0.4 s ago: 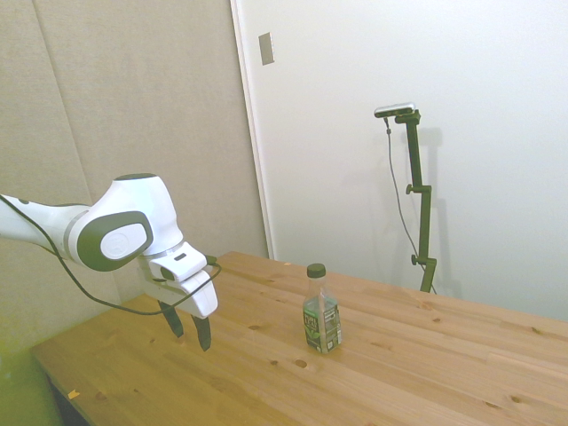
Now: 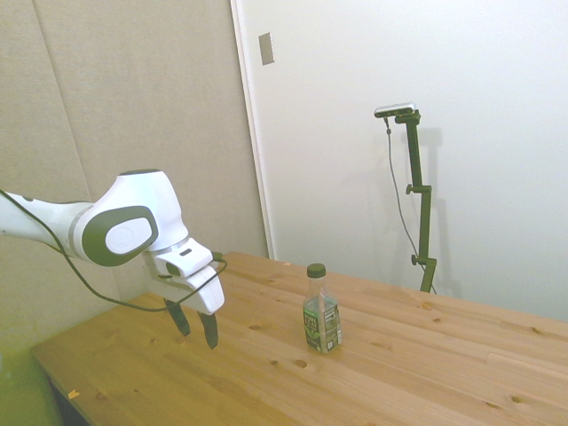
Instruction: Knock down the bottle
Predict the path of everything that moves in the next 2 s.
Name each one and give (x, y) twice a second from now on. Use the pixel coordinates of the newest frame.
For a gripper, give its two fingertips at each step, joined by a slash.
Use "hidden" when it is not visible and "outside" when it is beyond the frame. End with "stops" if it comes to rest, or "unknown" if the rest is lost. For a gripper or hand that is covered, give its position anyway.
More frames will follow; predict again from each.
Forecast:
gripper: (219, 337)/(194, 326) (274, 311)/(256, 304) (292, 297)/(285, 295) (310, 282)/(310, 282) (332, 273)/(332, 273)

